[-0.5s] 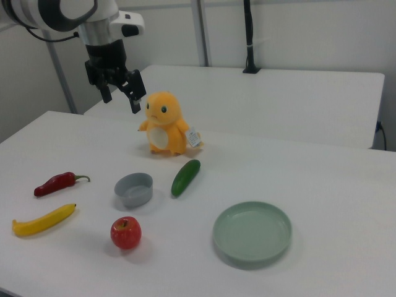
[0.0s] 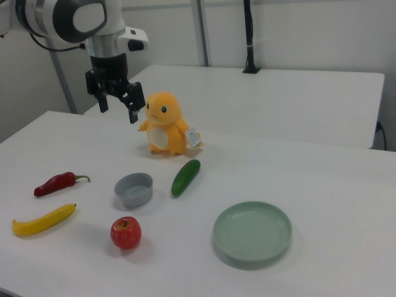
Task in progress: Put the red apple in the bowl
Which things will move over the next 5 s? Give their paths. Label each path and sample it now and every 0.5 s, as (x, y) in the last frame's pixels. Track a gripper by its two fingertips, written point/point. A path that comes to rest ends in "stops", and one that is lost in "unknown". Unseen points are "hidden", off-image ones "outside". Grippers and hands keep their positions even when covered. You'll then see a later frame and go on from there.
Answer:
gripper: (134, 122)/(107, 112) (138, 118)/(112, 108) (136, 118)/(112, 106) (138, 122)/(111, 111) (137, 127)/(110, 116) (134, 159)/(107, 150) (130, 205)/(101, 200) (136, 218)/(107, 214) (140, 227)/(111, 224) (140, 230)/(111, 228) (136, 233)/(113, 232)

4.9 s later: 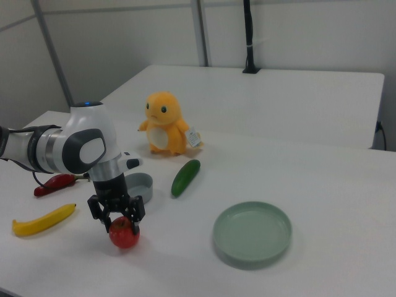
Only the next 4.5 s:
red apple: (124, 232) (126, 217) (127, 202) (129, 189) (132, 184) (135, 179) (134, 181) stops
gripper: (136, 233)/(113, 232) (136, 232)/(113, 232) (140, 213)/(118, 213) (139, 186)/(118, 186) (144, 174)/(124, 173) (144, 178)/(125, 176) (147, 178)/(124, 176) (136, 164)/(113, 160) (134, 142)/(111, 138) (134, 132)/(110, 126)

